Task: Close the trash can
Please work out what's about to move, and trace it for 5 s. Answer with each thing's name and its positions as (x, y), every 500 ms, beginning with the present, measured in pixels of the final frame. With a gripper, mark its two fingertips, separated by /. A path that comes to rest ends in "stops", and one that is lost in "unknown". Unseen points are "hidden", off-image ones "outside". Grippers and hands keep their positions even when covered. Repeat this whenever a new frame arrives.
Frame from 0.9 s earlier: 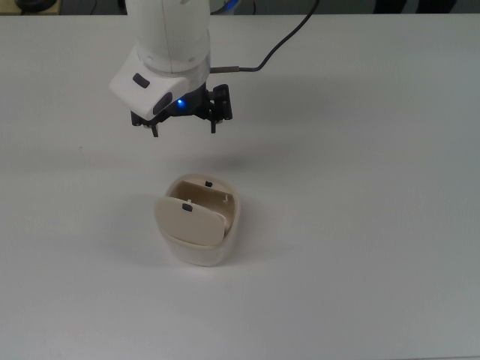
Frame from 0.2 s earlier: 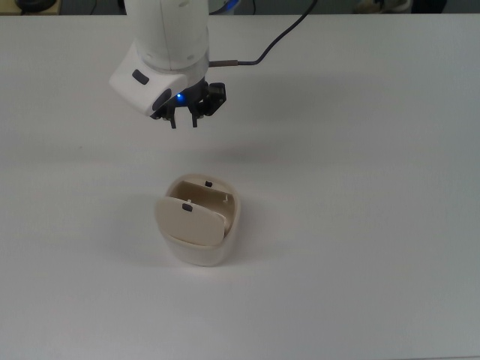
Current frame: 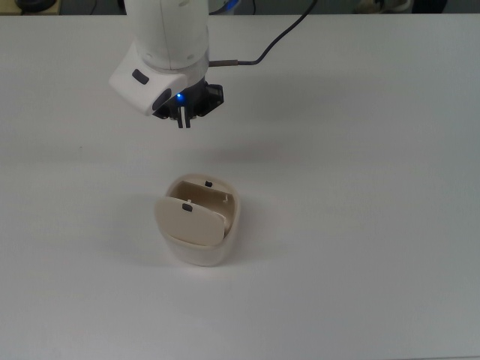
beige trash can lid: (190, 221) (190, 221) (190, 221) (190, 220) (193, 217) (197, 212) stops
gripper: (182, 124)/(189, 124) (182, 145)/(182, 144) (186, 201)/(187, 201) (185, 232)/(185, 232) (196, 216)/(196, 216) (201, 190)/(202, 190) (206, 189)/(206, 189) (207, 189)/(207, 189) (203, 189)/(205, 189) (190, 155)/(207, 154) (166, 144)/(212, 142)

